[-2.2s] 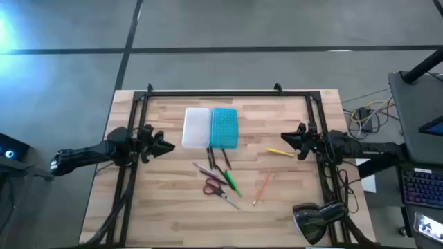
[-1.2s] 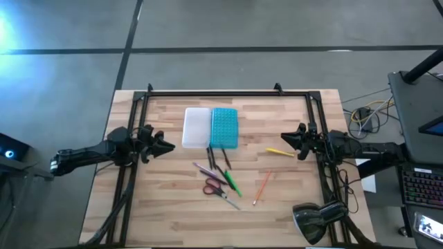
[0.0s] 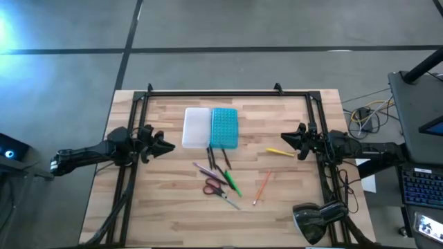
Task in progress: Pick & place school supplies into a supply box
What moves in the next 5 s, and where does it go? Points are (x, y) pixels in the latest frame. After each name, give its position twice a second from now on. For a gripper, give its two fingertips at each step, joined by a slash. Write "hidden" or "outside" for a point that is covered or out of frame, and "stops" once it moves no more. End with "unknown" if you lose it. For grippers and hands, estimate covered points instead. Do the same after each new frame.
robot's left gripper: (175, 148)/(174, 150) (175, 148)/(174, 150) (175, 148)/(174, 150) (175, 148)/(174, 150) (176, 145)/(175, 147) (172, 130)/(171, 130) (164, 118)/(162, 118) (159, 111)/(157, 112) (183, 110)/(183, 110) (186, 113)/(188, 114) (179, 129)/(182, 130)
robot's right gripper: (281, 136)/(281, 135) (281, 136)/(281, 135) (281, 136)/(281, 135) (281, 136)/(281, 135) (281, 136)/(281, 135) (281, 135)/(281, 133) (288, 120)/(288, 120) (289, 119)/(288, 119) (269, 128)/(270, 128) (256, 125)/(257, 124) (235, 114)/(238, 113)

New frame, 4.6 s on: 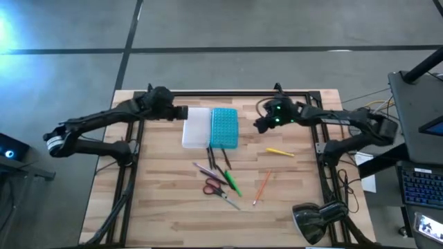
robot's left gripper: (184, 113)/(186, 114) (180, 135)/(183, 135) (182, 138)/(184, 139) (183, 144)/(185, 145) (185, 135)/(187, 136) (187, 135)/(189, 136) (189, 136)/(191, 137) (186, 138)/(189, 139) (184, 142)/(186, 143) stops
robot's right gripper: (252, 125)/(254, 124) (233, 112)/(236, 110) (222, 102)/(227, 101) (217, 100)/(222, 98) (225, 97)/(230, 95) (238, 103)/(244, 102) (242, 117)/(247, 118) (236, 116)/(240, 116) (236, 116)/(241, 116) (237, 114)/(242, 114) (240, 119)/(244, 119)

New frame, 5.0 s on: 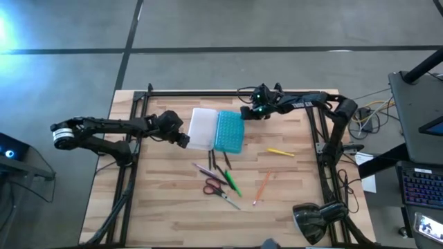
robot's left gripper: (184, 144)/(186, 145) (184, 144)/(186, 145) (185, 143)/(187, 144) (183, 144)/(185, 145) (183, 139)/(185, 141) (185, 156)/(187, 157) (184, 148)/(187, 149) (181, 138)/(183, 139) (188, 146)/(190, 147) (193, 145)/(195, 146) (191, 139)/(193, 139)
robot's right gripper: (240, 119)/(244, 119) (237, 120)/(240, 120) (235, 113)/(237, 112) (241, 111)/(244, 110) (231, 106)/(235, 105) (220, 108)/(223, 108) (221, 118)/(224, 118) (222, 121)/(225, 119) (231, 111)/(236, 111) (232, 119)/(236, 118) (229, 127)/(233, 126)

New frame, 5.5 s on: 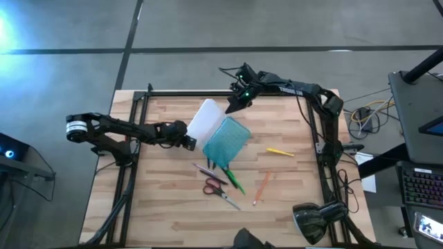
teal and clear supply box: (218, 133) (209, 137) (208, 140) (218, 144) (221, 145) (214, 153) (208, 160) (208, 160) (203, 157) (199, 156) (199, 156)
dark brown pen: (226, 157) (226, 156) (230, 151) (240, 138) (242, 135) (242, 135) (242, 135) (242, 135) (242, 135) (242, 135) hidden
robot's left gripper: (191, 139)/(193, 140) (192, 137)/(195, 138) (185, 138)/(187, 139) (172, 134)/(175, 135) (179, 136)/(181, 136) (178, 141)/(181, 142) (186, 139)/(188, 140) (192, 142)/(193, 144) (184, 140)/(186, 142) (176, 151)/(178, 152) (169, 135)/(171, 136)
robot's right gripper: (223, 117)/(226, 117) (209, 130)/(210, 129) (196, 128)/(196, 127) (213, 115)/(216, 113) (240, 119)/(244, 117) (220, 127)/(221, 127) (217, 116)/(218, 115) (223, 119)/(224, 118) (226, 117)/(227, 116) (227, 119)/(228, 118) (240, 134)/(241, 133)

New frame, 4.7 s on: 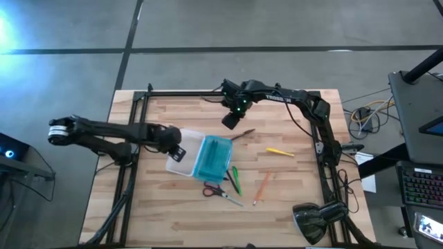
teal and clear supply box: (199, 156) (199, 156) (197, 155) (196, 149) (198, 141) stops
black pen: (214, 154) (214, 154) (213, 153) (214, 151) (217, 150) (219, 149) stops
robot's left gripper: (176, 147)/(178, 149) (166, 133)/(169, 135) (164, 139)/(167, 140) (164, 143)/(167, 145) (165, 143)/(168, 144) (175, 135)/(178, 136) (178, 134)/(180, 136) (167, 145)/(170, 146) (171, 149)/(173, 150) (180, 144)/(182, 145) (176, 148)/(178, 150)
robot's right gripper: (232, 123)/(232, 123) (242, 144)/(243, 144) (231, 153)/(232, 153) (220, 135)/(220, 134) (215, 108)/(216, 108) (228, 112)/(228, 112) (234, 125)/(235, 124) (238, 131)/(239, 130) (233, 140)/(234, 139) stops

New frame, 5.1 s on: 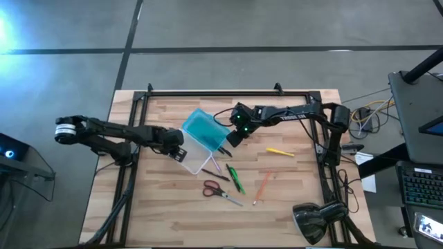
black pen: (215, 175) (222, 179) stops
black pen: (214, 147) (213, 144) (212, 141) (212, 141) (212, 136) (211, 132) stops
black pen: (221, 148) (223, 146) (223, 140) (225, 139) (226, 138) stops
robot's left gripper: (176, 151)/(178, 152) (181, 166)/(183, 167) (187, 164)/(189, 165) (182, 169)/(185, 169) (179, 177)/(182, 177) (180, 174)/(183, 174) (181, 167)/(184, 167) (179, 170)/(181, 170) (184, 173)/(187, 173) (185, 169)/(187, 169) (186, 169)/(188, 168)
robot's right gripper: (231, 141)/(231, 140) (228, 138)/(228, 138) (231, 139)/(232, 139) (233, 137)/(234, 136) (234, 135)/(235, 134) (236, 131)/(237, 131) (236, 132)/(237, 131) (234, 132)/(234, 131) (225, 130)/(226, 125) (223, 134)/(224, 126) (220, 131)/(221, 123)

